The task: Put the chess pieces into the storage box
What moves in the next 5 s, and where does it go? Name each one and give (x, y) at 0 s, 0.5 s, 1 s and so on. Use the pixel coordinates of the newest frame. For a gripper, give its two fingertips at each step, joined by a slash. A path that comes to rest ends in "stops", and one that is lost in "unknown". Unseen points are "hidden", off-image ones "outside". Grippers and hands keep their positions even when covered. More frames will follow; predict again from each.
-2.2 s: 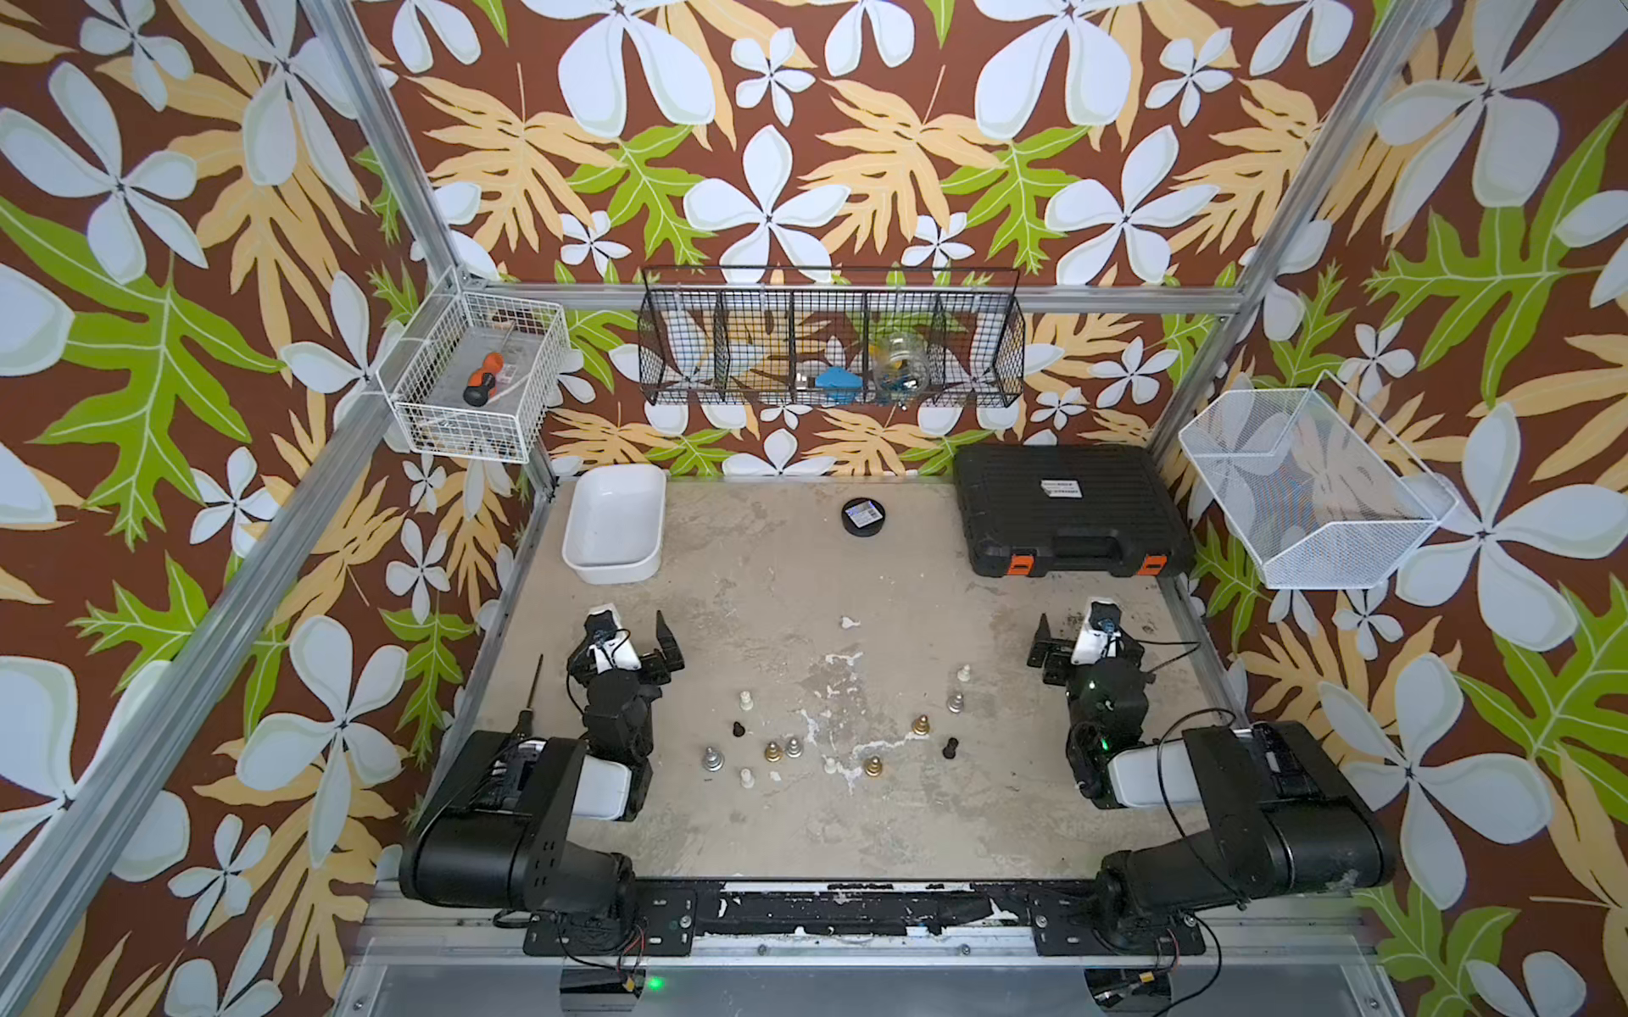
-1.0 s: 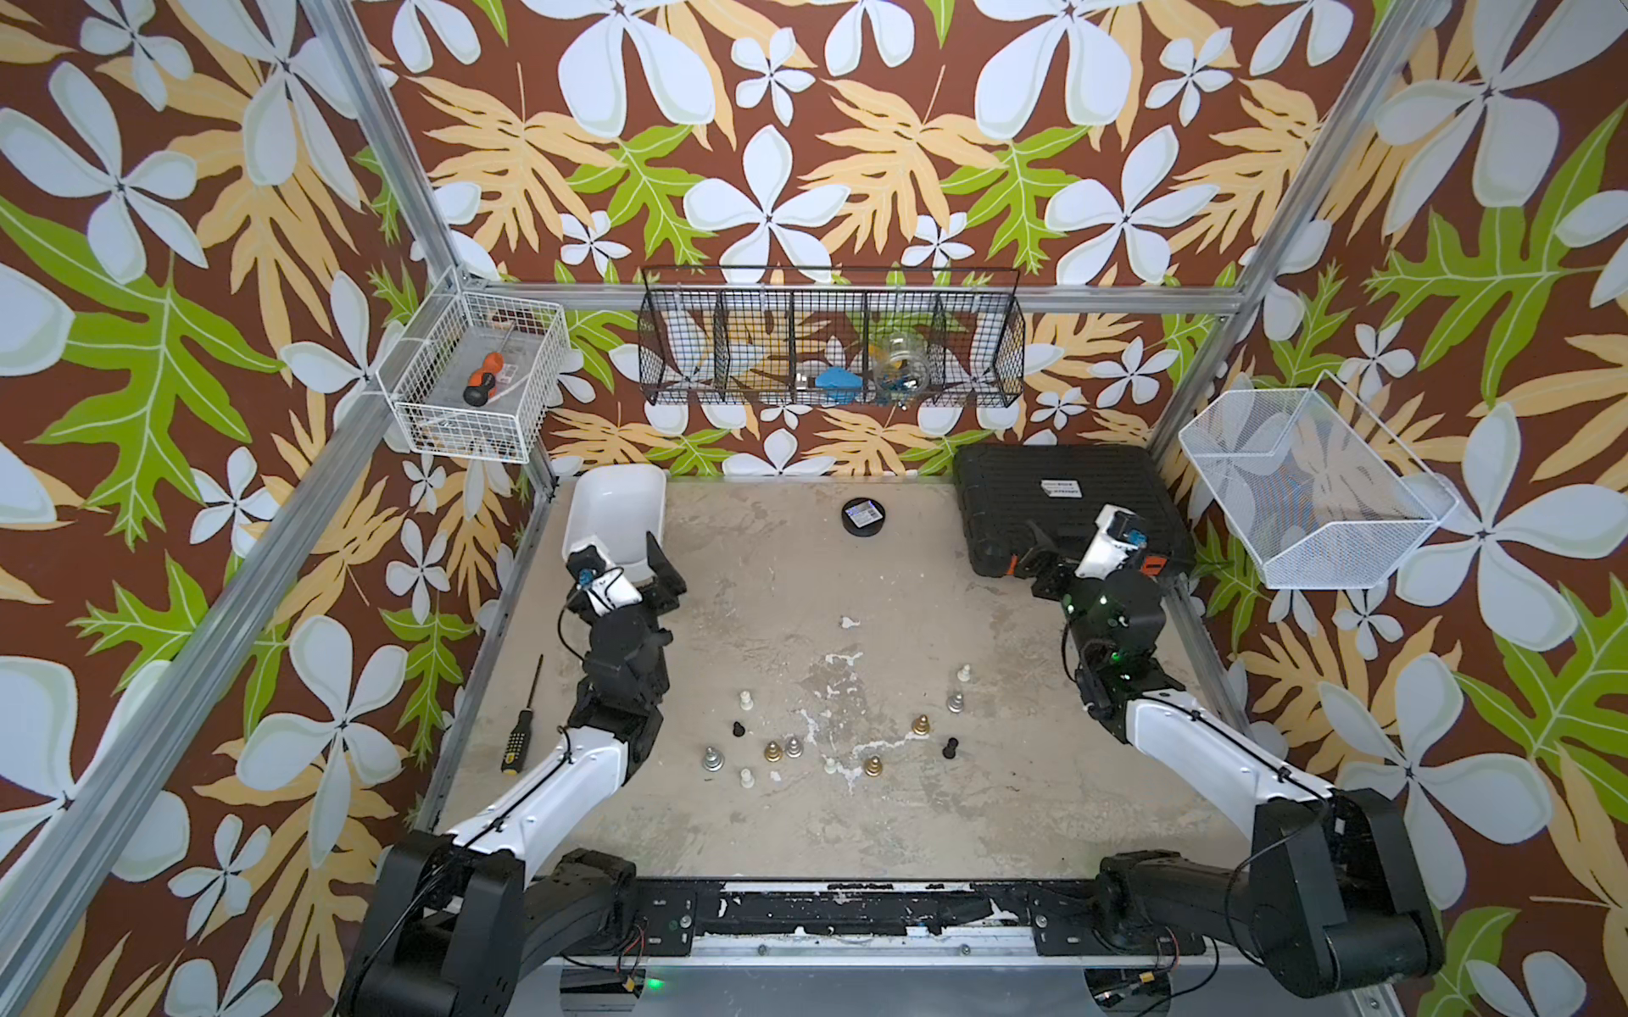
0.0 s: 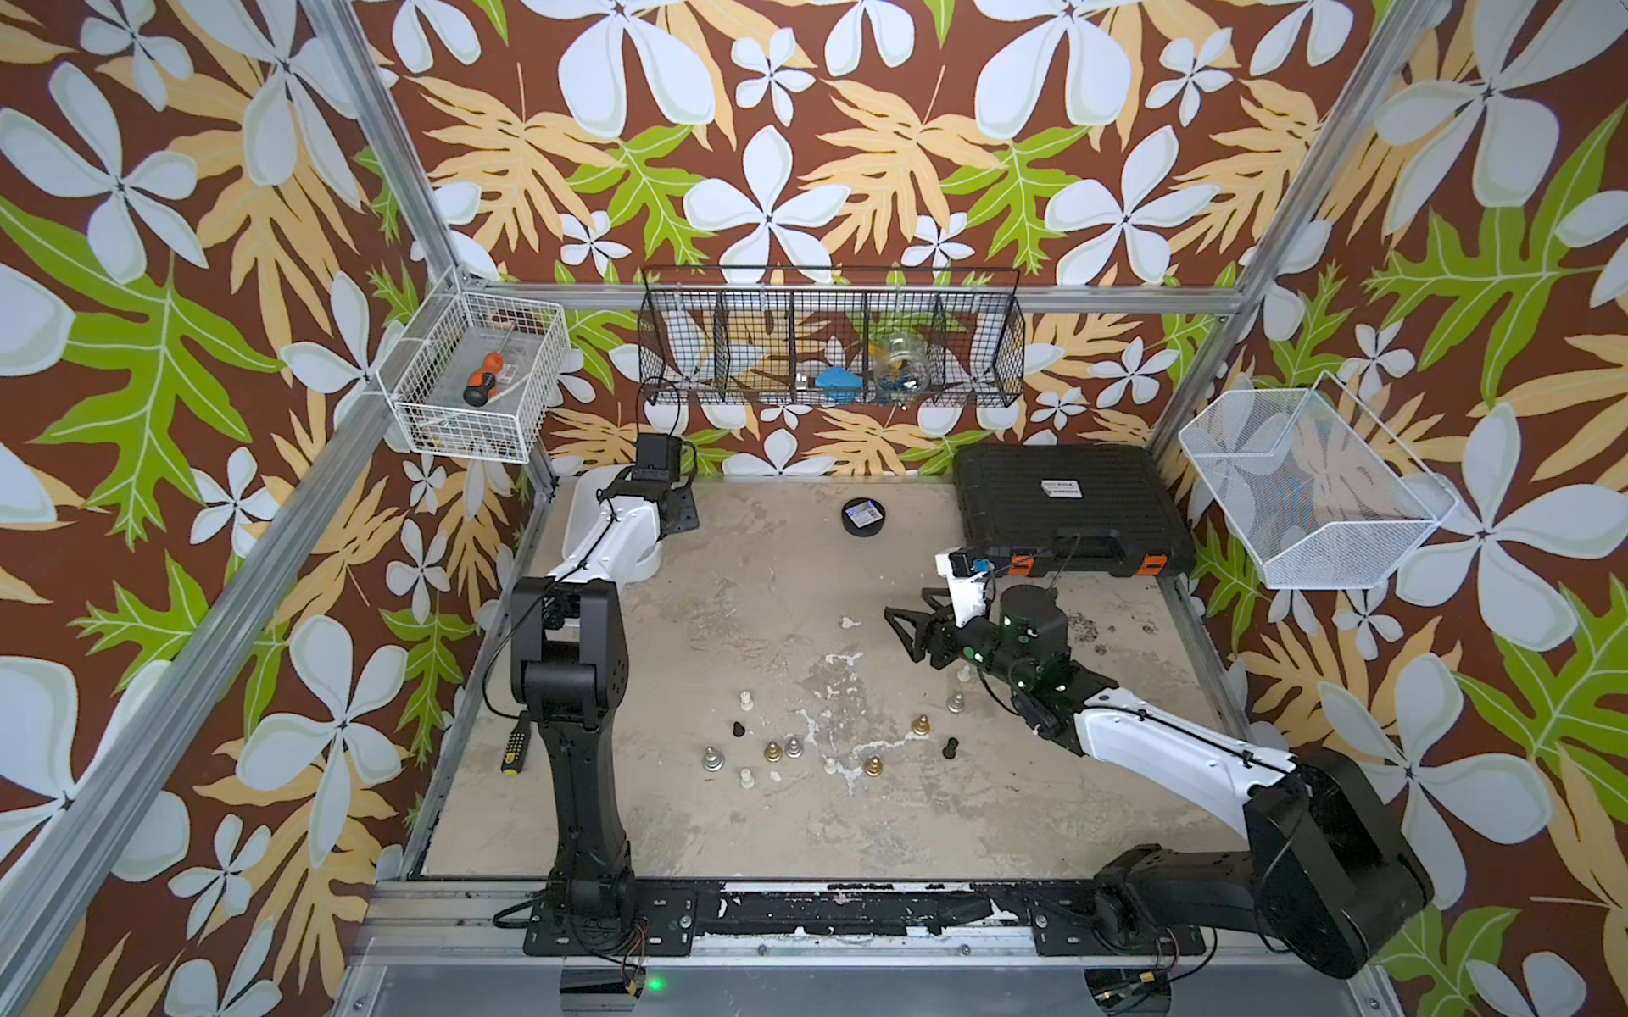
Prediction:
white storage box: (616, 521) (609, 526) (671, 530) (762, 542) (811, 586) (830, 602) (834, 608) (835, 608) (840, 610) (843, 622) (847, 633)
robot's left gripper: (653, 520)/(684, 513) (645, 533)/(660, 531) (681, 534)/(684, 534) (813, 550)/(816, 550) (859, 595)/(863, 595) (881, 619)/(886, 619) (875, 583)/(899, 580) (719, 632)/(747, 625) (715, 636)/(744, 632) stops
robot's right gripper: (887, 612)/(921, 594) (885, 613)/(918, 596) (887, 612)/(920, 596) (893, 609)/(927, 593) (896, 607)/(930, 593) (899, 606)/(935, 593) (899, 580)/(930, 568) (888, 598)/(925, 599) (877, 608)/(899, 607) (888, 626)/(897, 625) (894, 643)/(898, 643)

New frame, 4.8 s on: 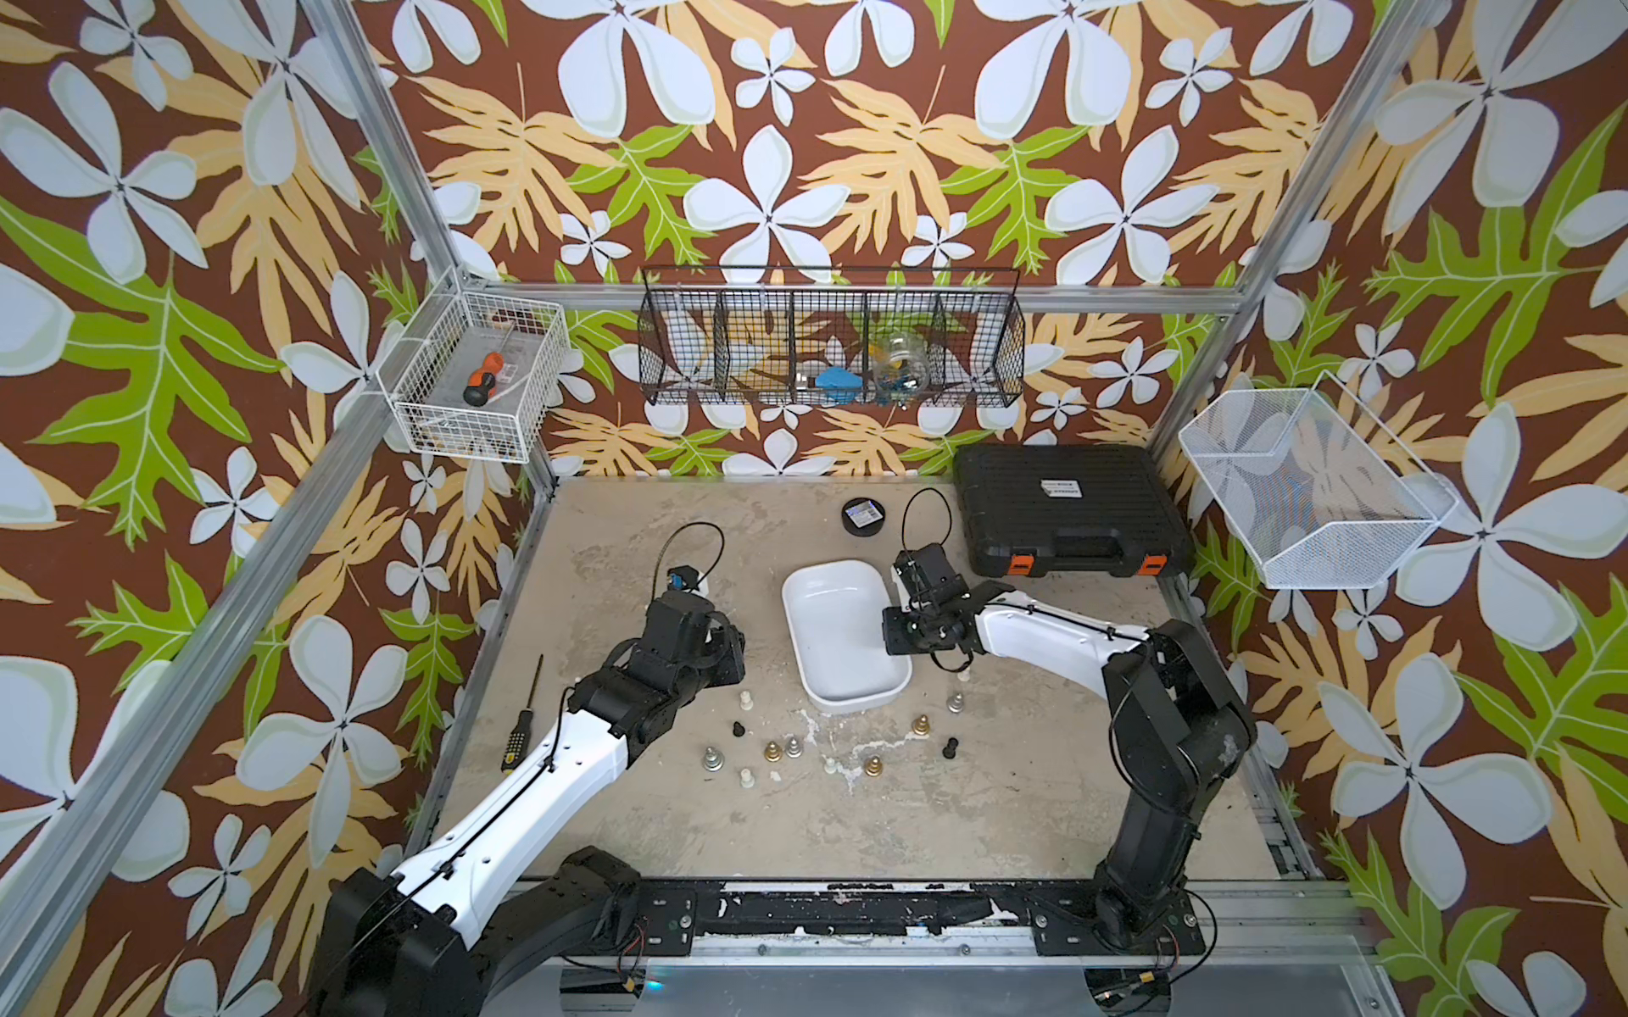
robot's left gripper: (713, 643)/(742, 639) (714, 651)/(743, 648) (718, 655)/(746, 652) (730, 663)/(753, 661) (728, 684)/(751, 683) (732, 690)/(753, 689) (737, 692)/(749, 692) (740, 692)/(748, 692) (740, 679)/(747, 678) (801, 578)/(808, 578) (824, 597)/(831, 597)
robot's right gripper: (891, 637)/(897, 636) (892, 642)/(896, 643) (885, 641)/(896, 644) (887, 603)/(912, 607) (885, 662)/(909, 648) (884, 683)/(903, 659) (884, 676)/(904, 653) (886, 673)/(907, 650) (889, 668)/(911, 646) (900, 666)/(922, 645) (903, 664)/(927, 644)

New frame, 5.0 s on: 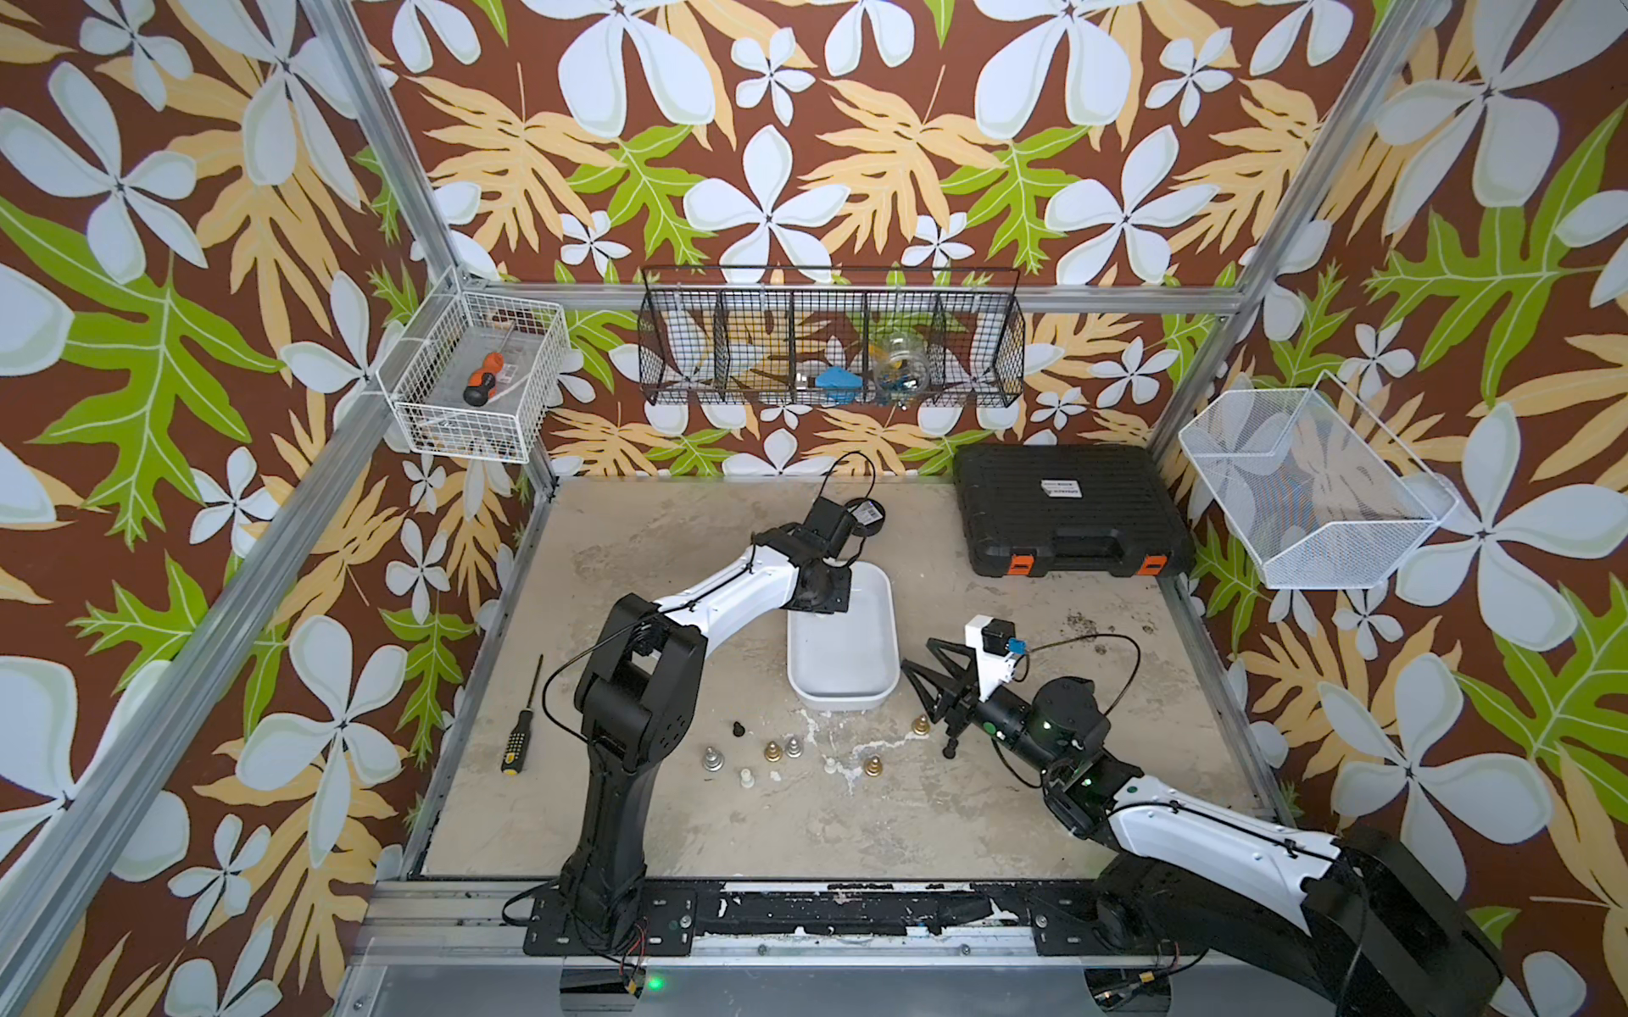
robot's left gripper: (823, 599)/(830, 599) (825, 604)/(832, 604) (830, 596)/(836, 596) (825, 600)/(835, 601) (818, 586)/(841, 587) (768, 614)/(792, 614) (731, 698)/(754, 697) (727, 724)/(747, 723) (730, 723)/(743, 723) (729, 725)/(742, 725) (734, 707)/(740, 707)
robot's right gripper: (903, 664)/(927, 644) (906, 664)/(930, 644) (908, 664)/(931, 643) (909, 664)/(932, 643) (909, 664)/(933, 643) (900, 671)/(924, 647) (857, 723)/(876, 692) (860, 715)/(880, 684) stops

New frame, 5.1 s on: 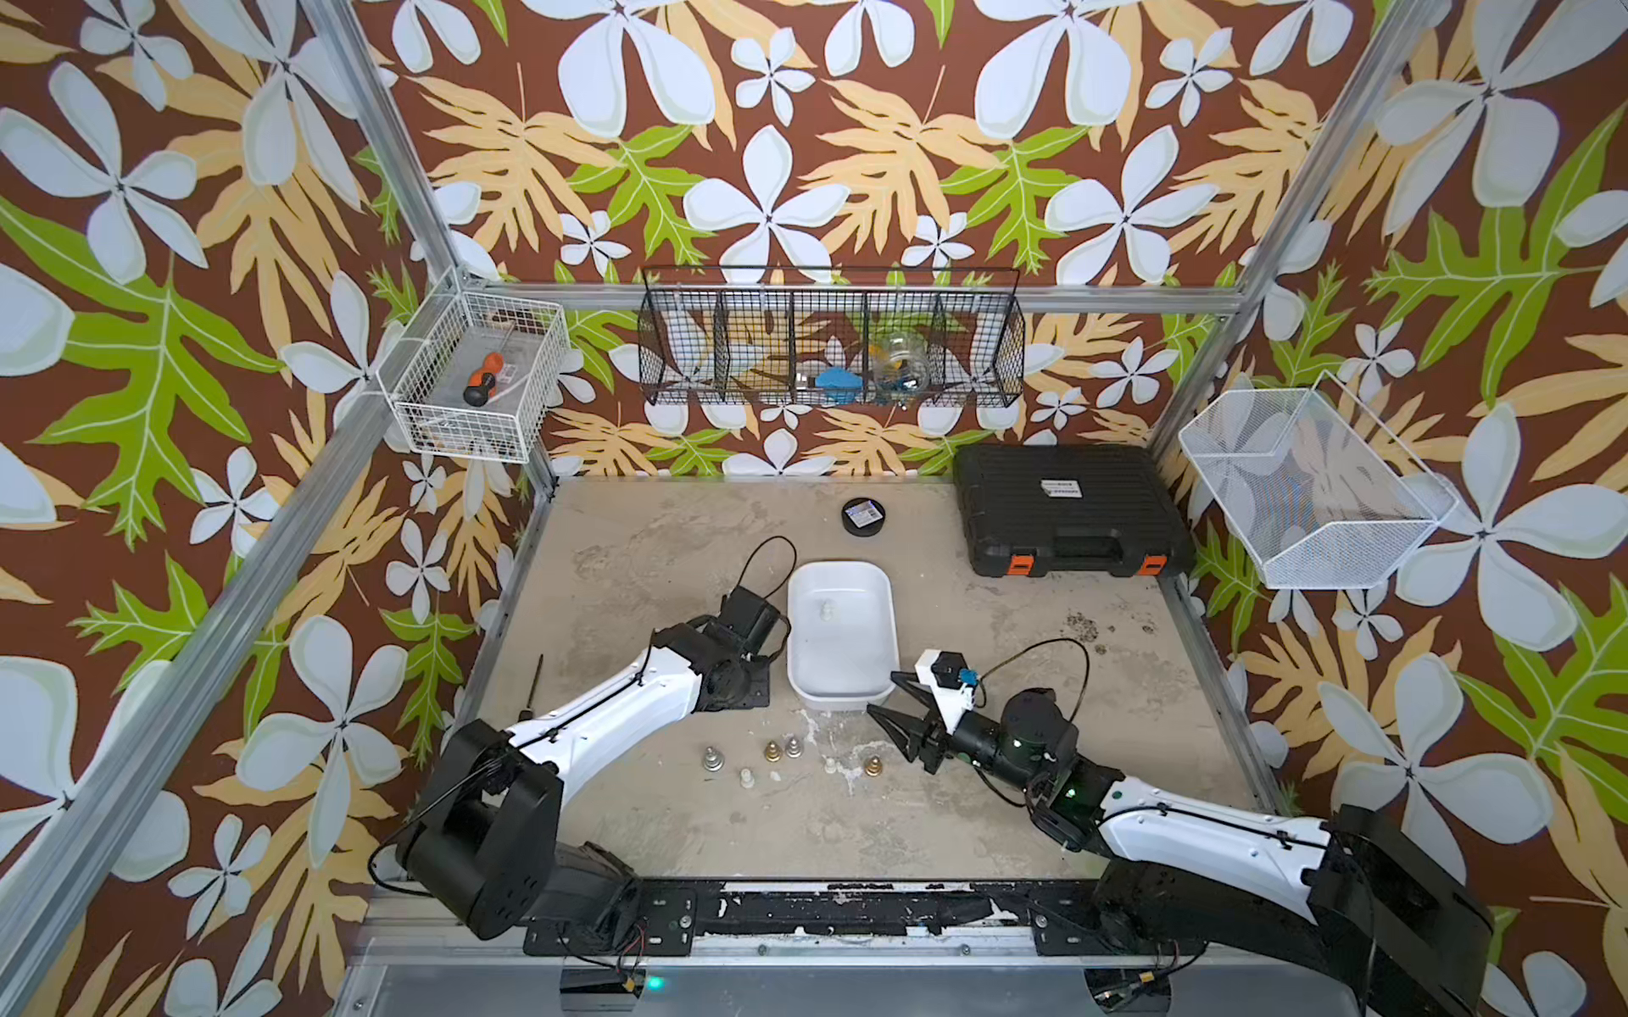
robot's left gripper: (740, 689)/(746, 689) (846, 602)/(852, 603) (867, 608)/(872, 609) (859, 604)/(865, 606) (854, 595)/(874, 600) (847, 567)/(876, 571) (794, 634)/(824, 645) (802, 660)/(829, 675) stops
robot's right gripper: (869, 708)/(891, 678) (903, 692)/(930, 667) (915, 684)/(946, 661) (916, 683)/(947, 660) (914, 676)/(955, 648) (960, 619)/(1000, 619) (955, 660)/(983, 659) stops

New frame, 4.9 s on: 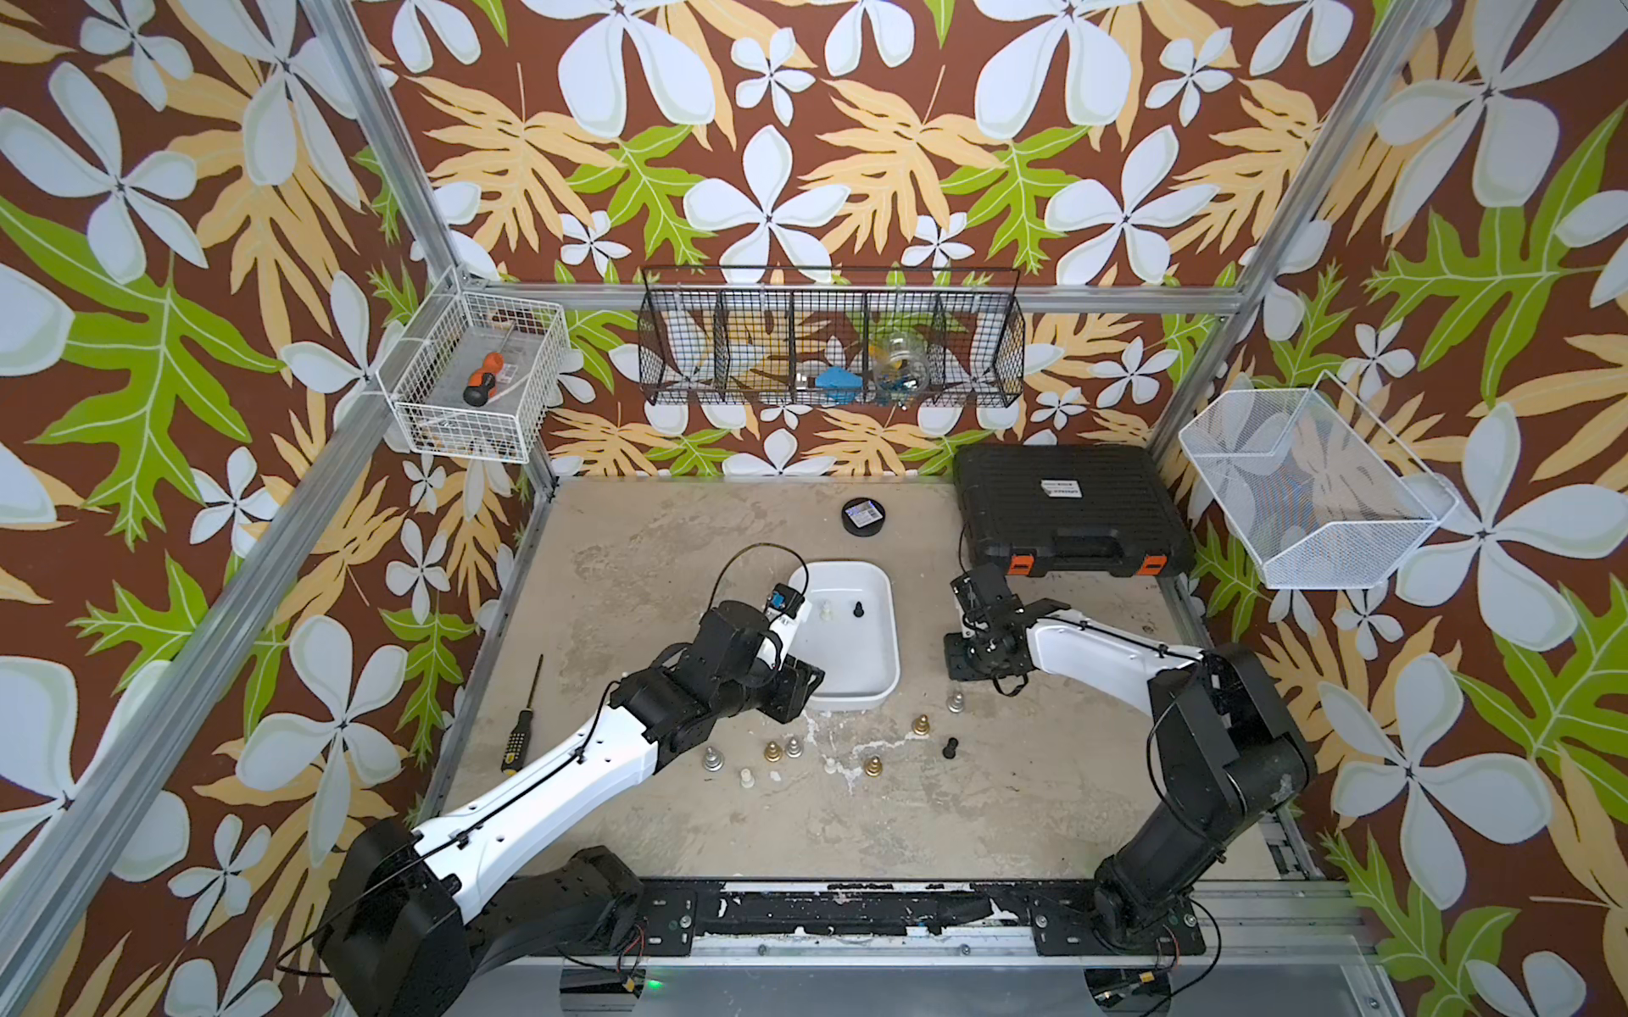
robot's left gripper: (796, 663)/(823, 677) (794, 662)/(820, 675) (790, 660)/(817, 672) (790, 661)/(817, 673) (788, 659)/(816, 671) (759, 645)/(788, 651) (757, 648)/(786, 653) (757, 649)/(786, 654) (757, 649)/(786, 655) (757, 648)/(787, 654) (806, 661)/(833, 673)
robot's right gripper: (957, 665)/(972, 664) (959, 662)/(967, 661) (956, 659)/(976, 658) (959, 668)/(971, 667) (960, 653)/(967, 653) (844, 621)/(850, 619) (813, 634)/(818, 631) (817, 628)/(822, 626) (813, 632)/(825, 625) (813, 600)/(835, 590) (918, 646)/(941, 641)

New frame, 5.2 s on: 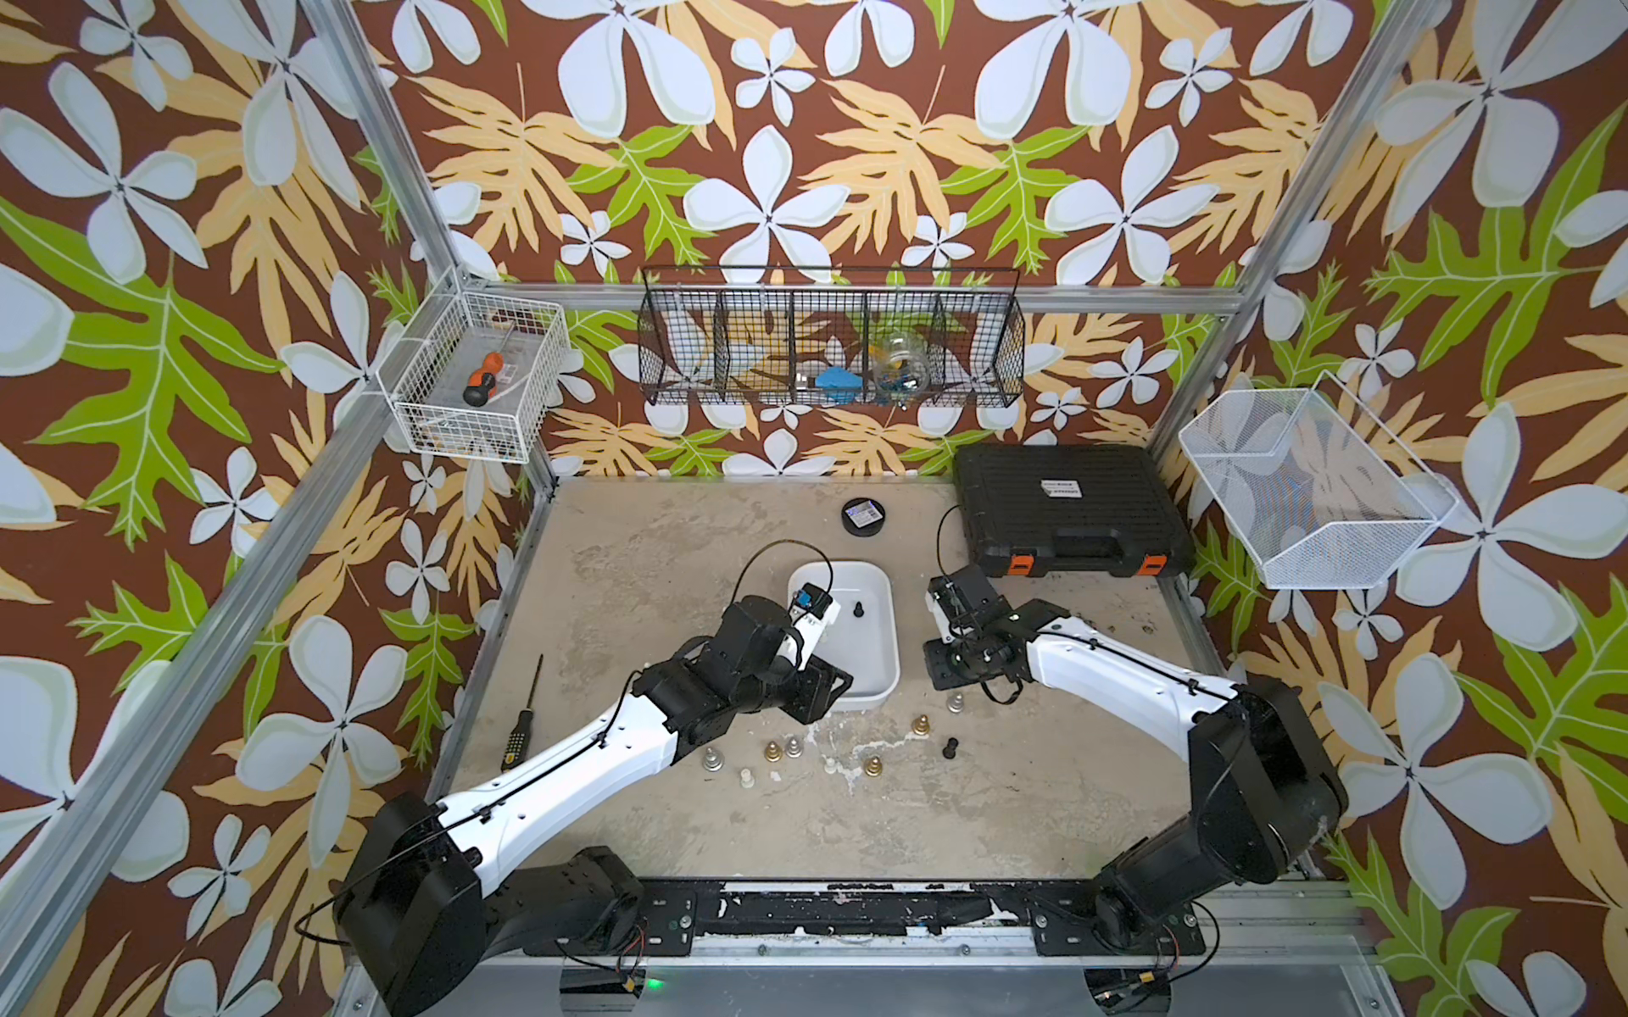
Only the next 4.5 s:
robot's left gripper: (825, 666)/(849, 681) (829, 671)/(853, 688) (833, 674)/(857, 691) (831, 674)/(855, 691) (815, 670)/(841, 685) (789, 656)/(817, 670) stops
robot's right gripper: (930, 671)/(953, 665) (943, 690)/(967, 685) (949, 700)/(965, 696) (950, 696)/(959, 694) (930, 634)/(937, 633) (844, 605)/(851, 602) (836, 616)/(843, 614) stops

